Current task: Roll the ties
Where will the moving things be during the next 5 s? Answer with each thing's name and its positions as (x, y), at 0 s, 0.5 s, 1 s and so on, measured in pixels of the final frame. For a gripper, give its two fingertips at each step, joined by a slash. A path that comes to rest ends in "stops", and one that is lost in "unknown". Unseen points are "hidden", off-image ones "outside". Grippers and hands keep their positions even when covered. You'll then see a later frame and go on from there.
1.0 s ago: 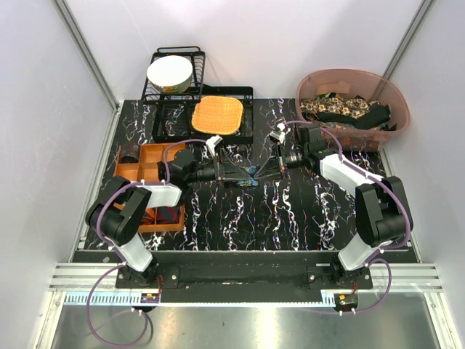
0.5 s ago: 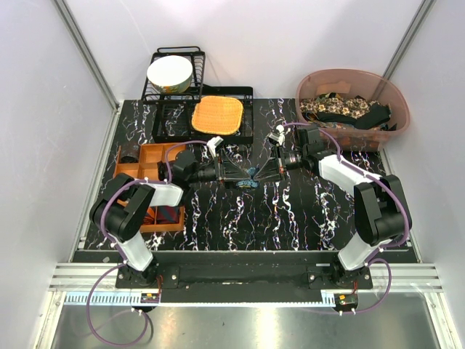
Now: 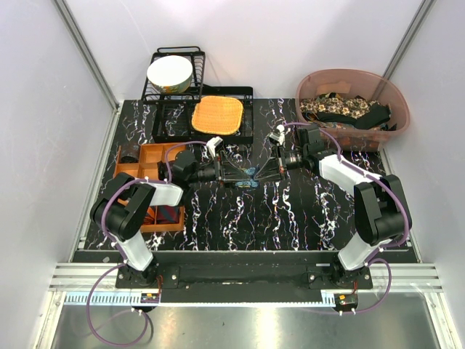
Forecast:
blue patterned rolled tie: (248, 178) (233, 176) (219, 173) (164, 176) (143, 183) (145, 188) stops
left gripper: (251, 180)/(249, 176) (236, 180)/(236, 174) (222, 179)/(223, 172) (163, 182)/(171, 174) (143, 190)/(149, 182) (147, 195)/(149, 186) (148, 196)/(151, 187) stops

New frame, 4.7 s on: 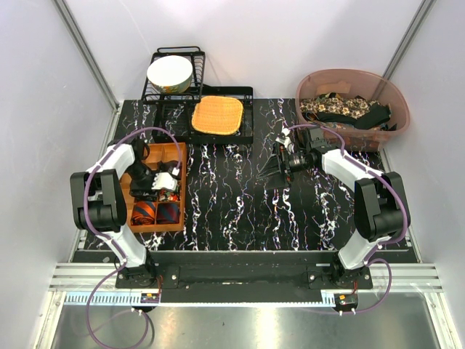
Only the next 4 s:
left gripper: (149, 199)/(152, 190) (150, 199)/(152, 190) (150, 199)/(152, 190) (150, 199)/(152, 190) (149, 200)/(152, 187) (148, 200)/(150, 185) (141, 188)/(149, 167) (144, 171)/(165, 152) (166, 179)/(169, 148)
right gripper: (258, 186)/(256, 176) (258, 186)/(256, 176) (258, 186)/(256, 176) (258, 186)/(256, 176) (258, 186)/(256, 176) (258, 186)/(256, 176) (258, 185)/(257, 174) (280, 166)/(278, 160) (299, 180)/(298, 175)

